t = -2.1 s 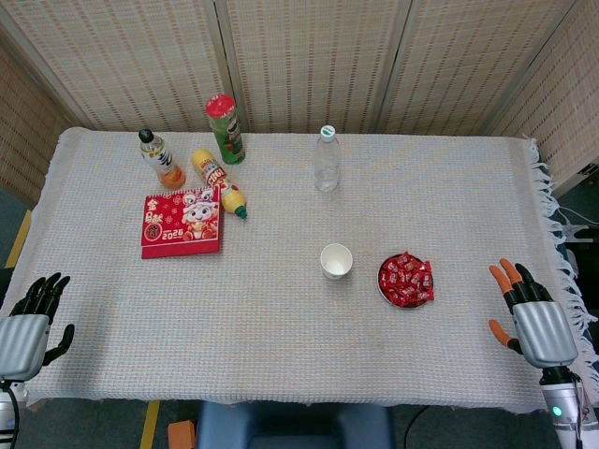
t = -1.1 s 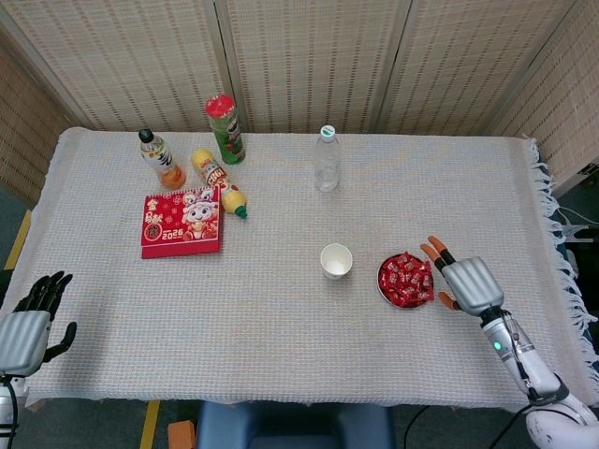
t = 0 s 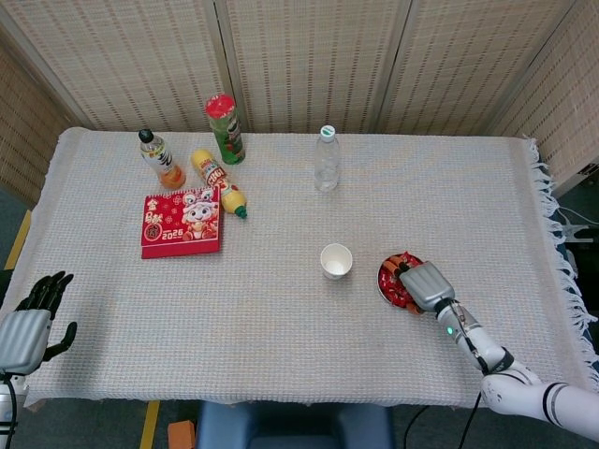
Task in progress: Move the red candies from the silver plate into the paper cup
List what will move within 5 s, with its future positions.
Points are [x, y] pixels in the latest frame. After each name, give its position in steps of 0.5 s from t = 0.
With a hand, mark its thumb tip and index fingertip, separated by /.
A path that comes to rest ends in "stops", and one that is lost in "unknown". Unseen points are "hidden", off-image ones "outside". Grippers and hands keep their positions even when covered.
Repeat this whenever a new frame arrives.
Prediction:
red wrapped candy: [393, 279] [393, 280] [393, 280] [394, 280] [396, 282] [398, 282] [401, 276] [392, 265] [355, 260] [337, 258] [328, 259]
red wrapped candy: [407, 258] [413, 258] [416, 257] [420, 259] [435, 265] [435, 265] hidden hidden [435, 265] stops
red wrapped candy: hidden hidden hidden hidden hidden hidden hidden hidden [362, 266] [344, 266] [336, 267]
right robot hand: [408, 305]/[385, 264] [409, 299]/[392, 268] [409, 294]/[400, 272] [408, 292]/[400, 276] [407, 290]/[401, 278] [407, 288]/[401, 277] [409, 280]/[402, 269] [399, 267]/[391, 255] [360, 262]/[351, 248] [341, 261]/[333, 248] [333, 262]/[325, 249]

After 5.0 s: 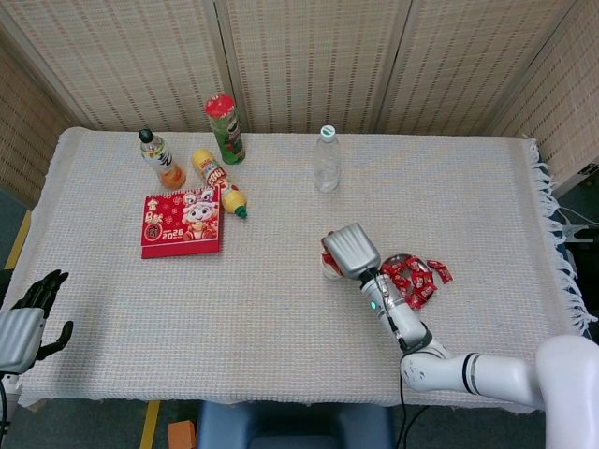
red wrapped candy: [328, 259] [328, 261] [328, 261] [328, 260] [328, 261] [327, 261] [325, 259] [303, 278] [287, 295] stops
right robot hand: [333, 262]/[325, 249] [332, 263]/[324, 251] [332, 263]/[324, 250] [333, 262]/[324, 250] [333, 263]/[324, 250] [334, 263]/[324, 248] [335, 262]/[324, 245] [332, 263]/[321, 240] [339, 263]/[317, 222] [330, 271]/[300, 230] [296, 292]/[255, 264]

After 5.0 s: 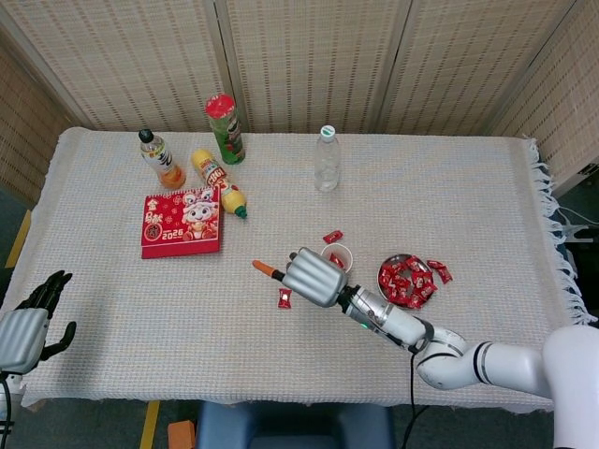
red wrapped candy: [285, 298] [285, 298] [285, 298] [285, 298] [285, 298] [285, 298] [285, 298] hidden hidden [324, 247] [329, 257]
left robot hand: [74, 323]/[71, 274] [76, 323]/[74, 274] [75, 323]/[73, 274] [76, 323]/[74, 274] [77, 323]/[75, 274] [77, 323]/[76, 274] [76, 323]/[75, 274] [75, 324]/[73, 275] [73, 324]/[72, 275] [80, 325]/[81, 277] [84, 326]/[85, 278]
right robot hand: [296, 292]/[255, 264] [287, 297]/[253, 275] [287, 302]/[259, 283] [287, 301]/[268, 285] [286, 302]/[271, 289] [285, 302]/[268, 290] [283, 302]/[267, 291] [278, 299]/[265, 292] [273, 296]/[264, 287] [317, 258]/[306, 242] [333, 259]/[321, 240]

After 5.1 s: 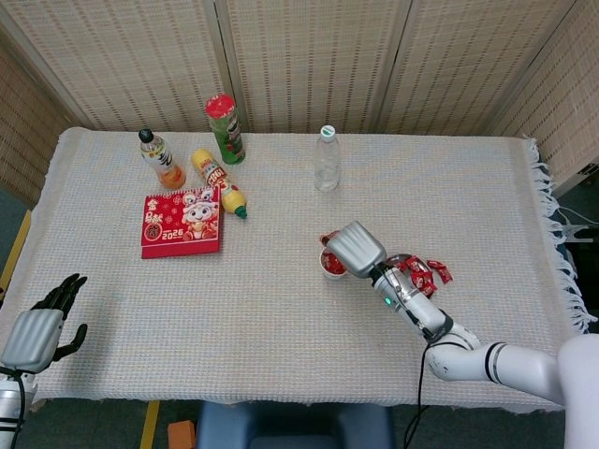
red wrapped candy: [332, 237] [332, 237] [332, 237] [332, 237] [332, 237] [330, 232] [332, 235] [339, 253] [339, 262] stops
right robot hand: [335, 261]/[323, 242] [345, 250]/[325, 223] [351, 232]/[336, 206] [336, 238]/[323, 221] [334, 239]/[325, 228] [333, 235]/[325, 224] [337, 240]/[329, 227] [346, 256]/[333, 236] [351, 261]/[328, 226] [415, 259]/[405, 233] [443, 271]/[437, 250]

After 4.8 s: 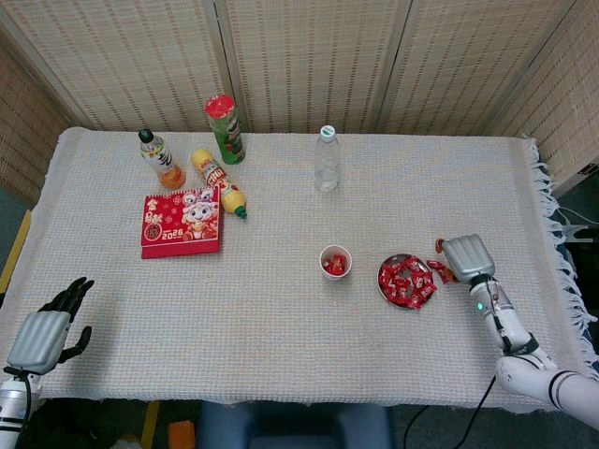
red wrapped candy: [435, 265] [435, 265] [435, 265] [436, 260] [382, 249] [344, 255] [334, 258] stops
right robot hand: [445, 270]/[438, 249] [441, 271]/[436, 253] [434, 268]/[431, 260] [434, 265]/[431, 255] [380, 256]/[377, 247] [353, 261]/[347, 245] [369, 262]/[357, 231] [427, 275]/[413, 242] [451, 285]/[440, 258] [449, 285]/[441, 267] [447, 285]/[440, 267]

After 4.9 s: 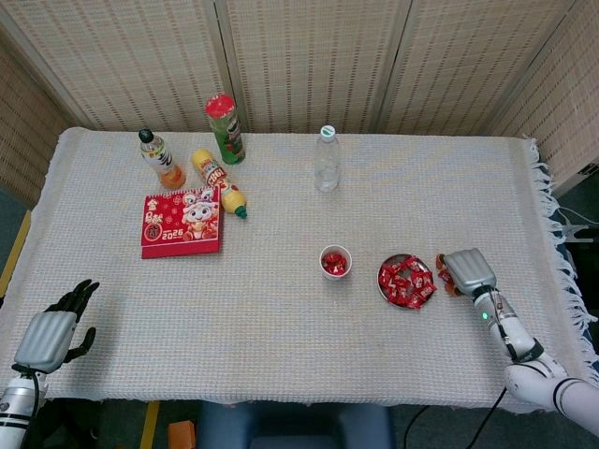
red wrapped candy: [446, 276] [449, 280] [442, 270] [380, 251] [347, 254] [335, 259] stops
right robot hand: [446, 285]/[439, 266] [450, 285]/[445, 273] [444, 274]/[440, 264] [382, 256]/[378, 245] [353, 259]/[341, 236] [367, 269]/[351, 239] [407, 278]/[393, 254] [409, 283]/[397, 261] [408, 287]/[396, 266] [406, 289]/[396, 271] [405, 290]/[397, 273]

